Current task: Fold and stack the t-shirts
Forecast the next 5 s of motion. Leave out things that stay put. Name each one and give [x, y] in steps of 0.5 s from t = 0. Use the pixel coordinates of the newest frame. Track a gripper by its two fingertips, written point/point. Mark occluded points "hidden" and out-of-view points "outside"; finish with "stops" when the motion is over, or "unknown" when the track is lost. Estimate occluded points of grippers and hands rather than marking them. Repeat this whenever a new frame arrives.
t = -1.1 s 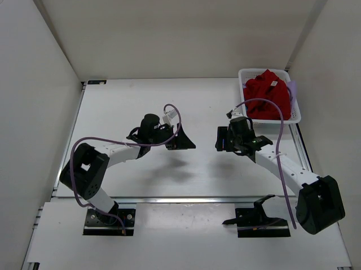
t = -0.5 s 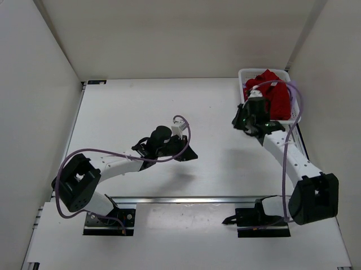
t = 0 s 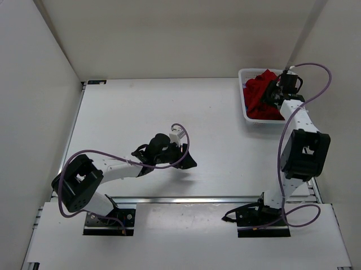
red t-shirt: [267, 96] [265, 92] [261, 85] [212, 114] [191, 157] [191, 148] [192, 130] [192, 130] [192, 130] [193, 130] [195, 128]
robot's left gripper: [191, 162]/[197, 164] [191, 160]/[196, 161] [184, 153]/[190, 153] [146, 140]/[151, 134] [141, 151]/[148, 145] [144, 147]/[145, 146] [143, 121]/[149, 116] [131, 149]/[134, 147] [128, 155]/[131, 152] [131, 151]/[131, 151] [123, 130]/[123, 130]
robot's right gripper: [261, 99]/[271, 103] [259, 96]/[263, 98] [250, 47]/[252, 47] [251, 29]/[253, 28] [228, 124]/[229, 125] [222, 92]/[223, 92] [226, 114]/[232, 116] [220, 140]/[222, 140] [217, 143]/[219, 143] [228, 137]/[232, 138] [235, 140]/[240, 142]

